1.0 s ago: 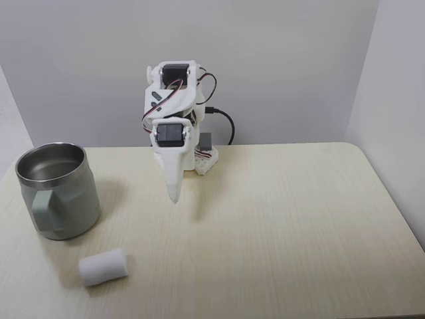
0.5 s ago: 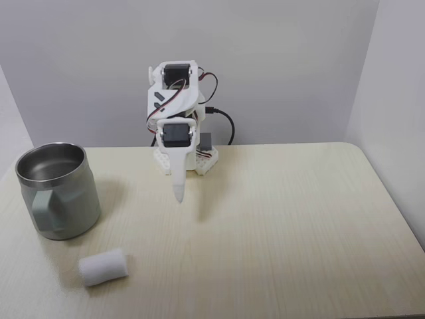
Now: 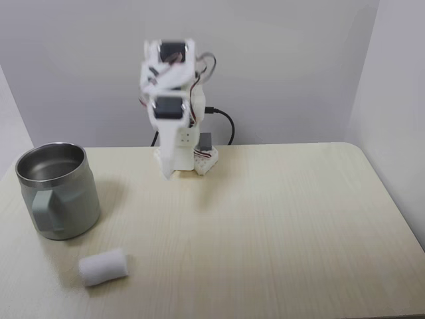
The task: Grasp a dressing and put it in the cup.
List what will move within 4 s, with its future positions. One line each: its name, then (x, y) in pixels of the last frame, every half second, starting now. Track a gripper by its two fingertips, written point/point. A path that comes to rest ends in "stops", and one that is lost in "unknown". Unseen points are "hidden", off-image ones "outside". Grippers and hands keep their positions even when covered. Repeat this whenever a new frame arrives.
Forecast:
white gauze roll: (103, 267) (103, 267) (103, 267) (103, 258) (88, 213) (61, 162) (46, 140) (46, 154) hidden
white robot gripper: (167, 179)/(168, 175) (100, 237)/(104, 221) (99, 290)/(104, 259) (100, 273)/(104, 259) (82, 229)/(87, 217) (54, 177)/(65, 167) (38, 154)/(53, 146) (33, 171)/(56, 157) (24, 178)/(58, 157)

